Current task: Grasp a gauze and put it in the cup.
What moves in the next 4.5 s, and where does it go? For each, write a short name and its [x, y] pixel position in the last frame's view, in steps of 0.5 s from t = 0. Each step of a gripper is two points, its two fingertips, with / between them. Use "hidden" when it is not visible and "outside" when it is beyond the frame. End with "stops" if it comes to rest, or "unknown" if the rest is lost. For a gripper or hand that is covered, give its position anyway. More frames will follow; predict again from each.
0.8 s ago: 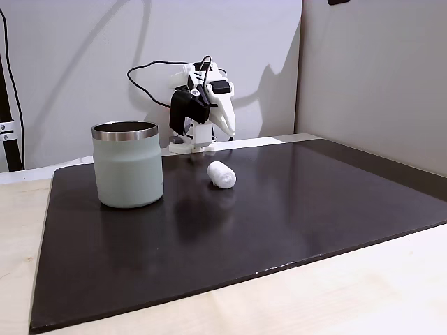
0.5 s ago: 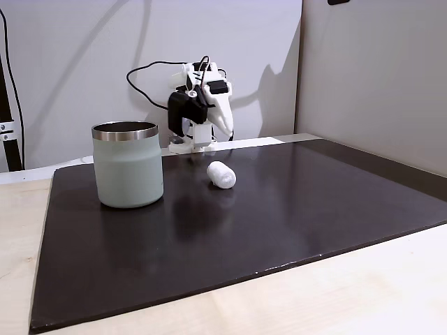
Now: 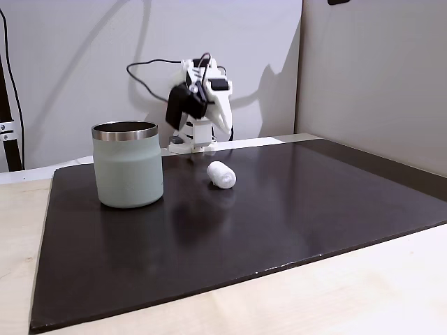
white gauze roll: [221, 174] [221, 174] [221, 174] [221, 174] [221, 174] [220, 172] [218, 166] [215, 135] [188, 89] [138, 81]
white robot gripper: [228, 135]/[230, 133] [223, 96]/[229, 93] [210, 115]/[242, 107] [209, 140]/[241, 134] [208, 165]/[240, 160] [208, 177]/[237, 174] [209, 172]/[231, 169] [208, 143]/[227, 140] [182, 101]/[200, 100] [133, 95]/[149, 96]

